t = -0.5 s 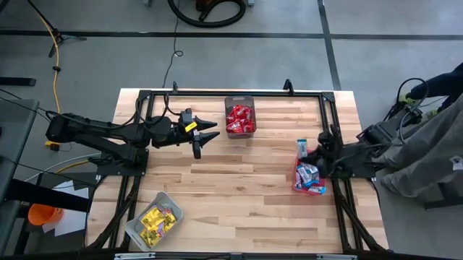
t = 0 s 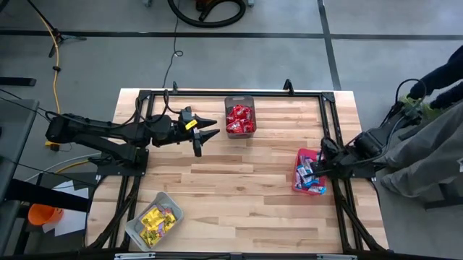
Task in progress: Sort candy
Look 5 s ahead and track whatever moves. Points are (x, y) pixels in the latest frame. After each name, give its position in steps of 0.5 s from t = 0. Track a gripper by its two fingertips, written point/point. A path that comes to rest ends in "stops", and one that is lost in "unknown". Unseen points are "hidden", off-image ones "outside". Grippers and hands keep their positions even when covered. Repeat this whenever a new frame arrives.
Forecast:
robot's left gripper: (217, 123)/(220, 130) (217, 123)/(220, 131) (215, 122)/(218, 129) (209, 119)/(210, 127) (199, 132)/(199, 137) (178, 136)/(178, 136) (170, 141)/(170, 141) (177, 144)/(177, 144) (178, 139)/(178, 139) stops
robot's right gripper: (319, 171)/(320, 171) (316, 174)/(323, 172) (294, 147)/(299, 144) (276, 120)/(280, 112) (259, 121)/(260, 115) (260, 123)/(260, 123) (260, 126)/(260, 126) (270, 128)/(270, 128) (286, 155)/(286, 155) (297, 153)/(297, 153) (291, 159)/(291, 159)

